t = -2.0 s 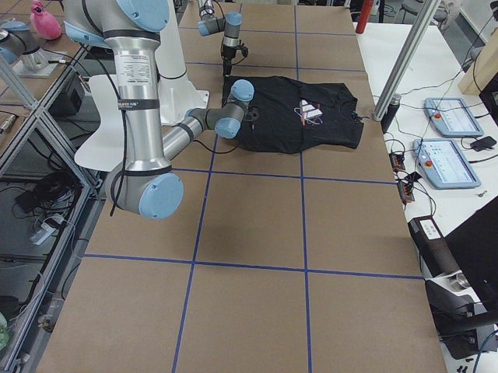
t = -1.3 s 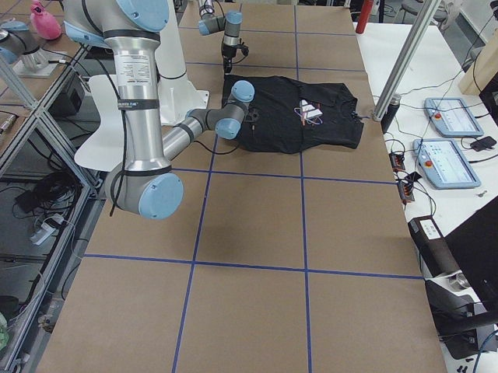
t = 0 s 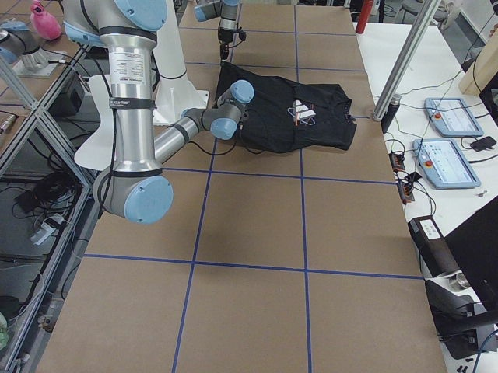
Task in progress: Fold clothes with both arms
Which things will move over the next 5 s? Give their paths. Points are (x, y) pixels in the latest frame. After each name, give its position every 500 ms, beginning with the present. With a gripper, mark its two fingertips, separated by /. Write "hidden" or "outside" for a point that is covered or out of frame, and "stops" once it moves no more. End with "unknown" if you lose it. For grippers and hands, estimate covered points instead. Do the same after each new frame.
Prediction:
black T-shirt: (282, 112) (267, 111) (261, 110) (270, 112) (279, 113) (285, 112) (287, 112) (289, 112) stops
robot's left gripper: (218, 60)/(218, 60) (207, 55)/(207, 55) (207, 52)/(207, 52) (226, 50)/(226, 50) (247, 54)/(247, 54) (267, 50)/(267, 50) (281, 56)/(281, 56) (291, 61)/(291, 61) (295, 64)/(295, 64) (300, 65)/(300, 65) (307, 61)/(307, 61)
robot's right gripper: (203, 120)/(203, 121) (192, 123)/(192, 124) (194, 123)/(194, 124) (220, 122)/(219, 122) (241, 123)/(241, 124) (264, 123)/(264, 123) (287, 123)/(287, 123) (302, 128)/(302, 129) (305, 136)/(305, 136) (309, 133)/(309, 133) (316, 128)/(316, 129)

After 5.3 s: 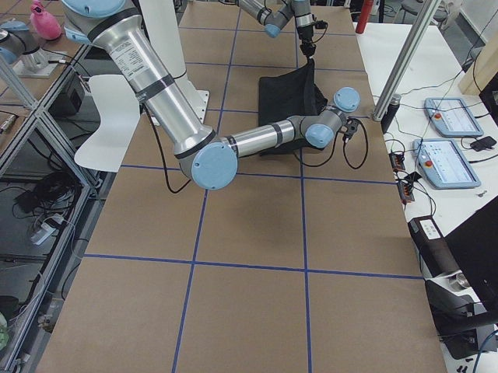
black T-shirt: (293, 111) (294, 111) (294, 112) (294, 114) (294, 117) (294, 117) (294, 117) (294, 117) (294, 117) (294, 117) (282, 116)
robot's left gripper: (309, 63)/(310, 63) (310, 66)/(311, 66) (312, 66)/(312, 66) (310, 64)/(312, 65) (308, 61)/(314, 63) (309, 58)/(316, 59) (309, 55)/(316, 56) stops
robot's right gripper: (317, 132)/(317, 132) (317, 139)/(317, 140) (319, 135)/(318, 136) (319, 130)/(318, 132) (322, 124)/(315, 137) (310, 123)/(301, 140) (281, 133)/(274, 149) (272, 139)/(266, 154) (270, 140)/(264, 155) (268, 144)/(265, 152) (262, 144)/(262, 145)

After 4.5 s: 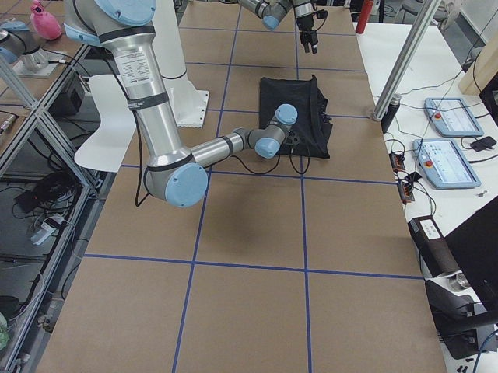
black T-shirt: (294, 117) (282, 116) (269, 116) (257, 116) (254, 116) stops
robot's left gripper: (308, 53)/(314, 54) (308, 53)/(314, 54) (308, 53)/(314, 54) (307, 53)/(314, 54) (305, 54)/(312, 55) (293, 62)/(299, 64) (279, 71)/(284, 75) (272, 73)/(277, 77) (268, 76)/(272, 81) stops
robot's right gripper: (268, 144)/(265, 152) (262, 144)/(262, 145) (237, 130)/(237, 130) (208, 112)/(208, 112) (204, 102)/(201, 109) (232, 93)/(226, 110) (249, 92)/(242, 110) stops

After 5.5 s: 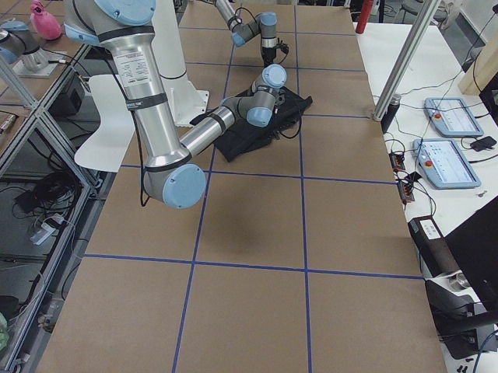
black T-shirt: (252, 117) (252, 117) (252, 117) (256, 115) (260, 114) (268, 113) (279, 113) (284, 113) stops
robot's left gripper: (268, 78)/(271, 82) (268, 79)/(271, 82) (270, 80)/(270, 80) (273, 77)/(273, 77) (288, 78)/(288, 78) (307, 84)/(307, 84) (323, 86)/(324, 86) (332, 88)/(332, 88) (334, 86)/(334, 86) (336, 81)/(338, 83) (329, 65)/(335, 68)
robot's right gripper: (251, 92)/(244, 110) (251, 92)/(244, 110) (251, 93)/(244, 110) (252, 93)/(245, 111) (255, 93)/(248, 111) (257, 93)/(250, 111) (258, 93)/(251, 111) (259, 93)/(252, 112) (259, 94)/(252, 112) (260, 95)/(253, 113) (261, 93)/(256, 111)

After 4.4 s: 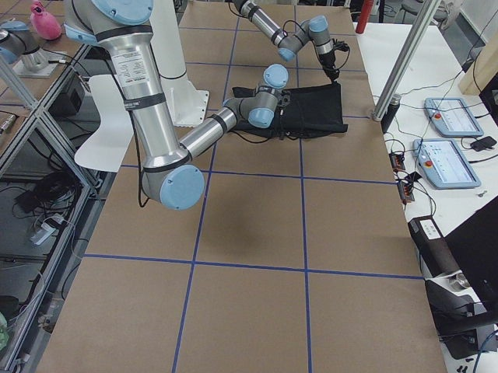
robot's left gripper: (334, 84)/(336, 85) (333, 69)/(339, 72) (321, 58)/(326, 62) (309, 49)/(313, 54) (301, 44)/(304, 49) stops
robot's right gripper: (259, 95)/(252, 113) (261, 94)/(255, 111) (261, 96)/(258, 114) (251, 106)/(251, 122) (238, 109)/(241, 122) (235, 113)/(240, 124) (235, 118)/(240, 128) (234, 121)/(239, 131) (235, 123)/(240, 132) (237, 128)/(243, 137) (242, 139)/(248, 149)

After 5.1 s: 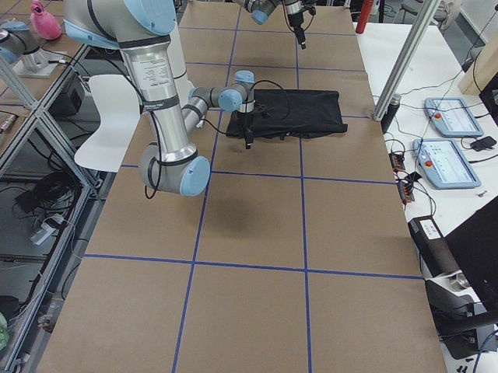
robot's right gripper: (243, 140)/(249, 150) (249, 128)/(255, 139) (258, 118)/(264, 129) (261, 117)/(267, 127) (261, 120)/(267, 129) (261, 124)/(267, 133) (262, 126)/(268, 135) (266, 131)/(272, 141) (271, 140)/(277, 150) (274, 130)/(281, 142) (279, 122)/(286, 132)

